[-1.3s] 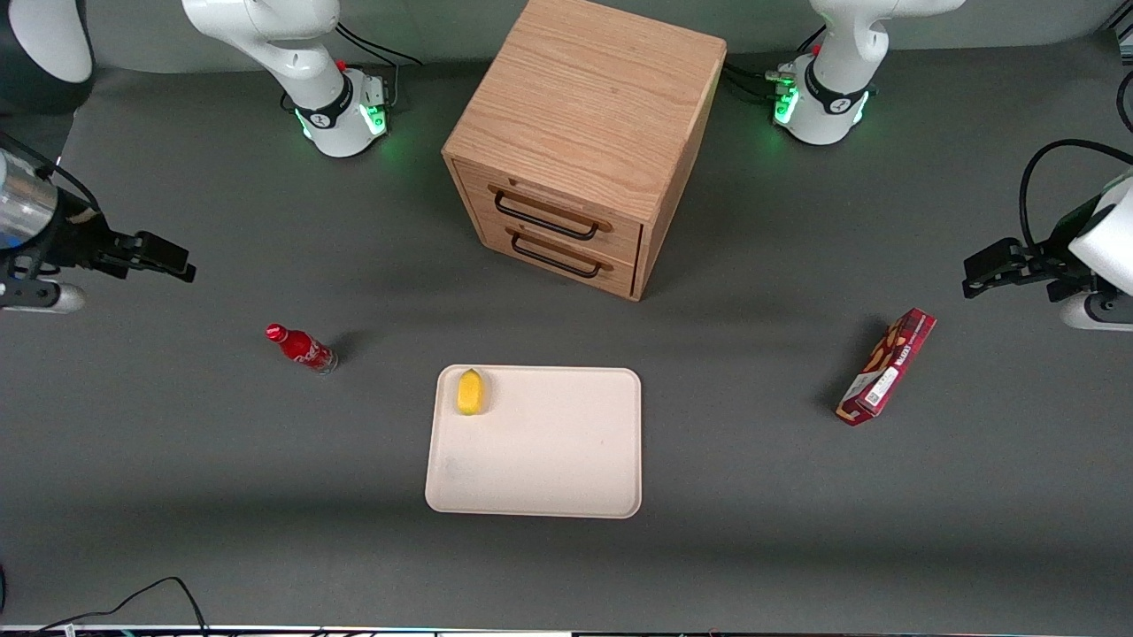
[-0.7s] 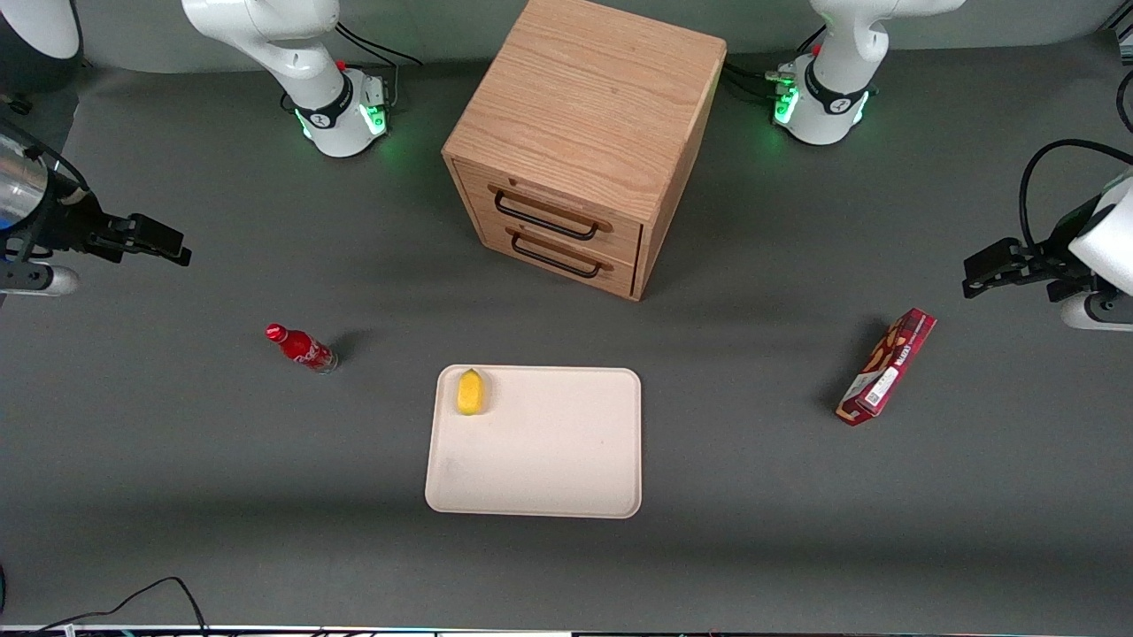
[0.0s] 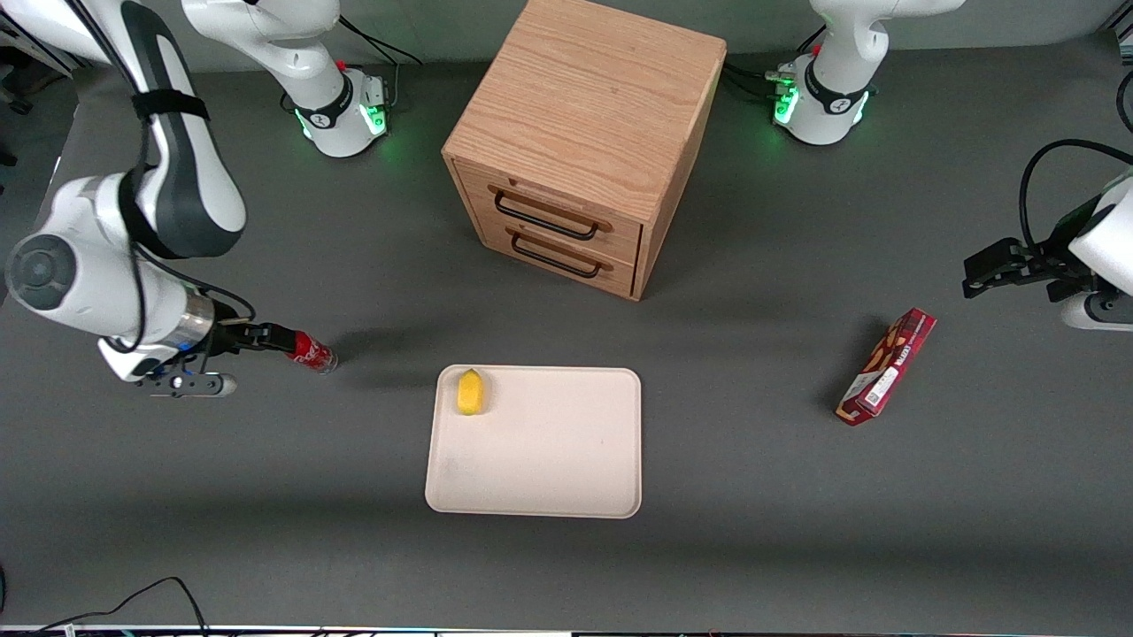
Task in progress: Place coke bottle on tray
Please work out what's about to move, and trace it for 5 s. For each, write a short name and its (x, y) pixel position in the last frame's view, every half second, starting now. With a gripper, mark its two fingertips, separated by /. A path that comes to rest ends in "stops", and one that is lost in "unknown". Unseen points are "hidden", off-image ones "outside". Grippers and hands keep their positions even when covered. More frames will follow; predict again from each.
red coke bottle: (303, 349) (303, 349) (303, 349) (295, 339) (236, 309) (243, 327) (349, 401) (421, 449) (442, 459) (451, 462) (451, 462)
gripper: (239, 348)/(291, 348) (251, 336)/(300, 336) (262, 332)/(289, 332) (266, 329)/(283, 329) (193, 292)/(213, 292) (176, 306)/(197, 308) (324, 388)/(343, 394) (392, 435)/(409, 442) (424, 440)/(441, 447) (421, 437)/(455, 451) (329, 383)/(385, 403)

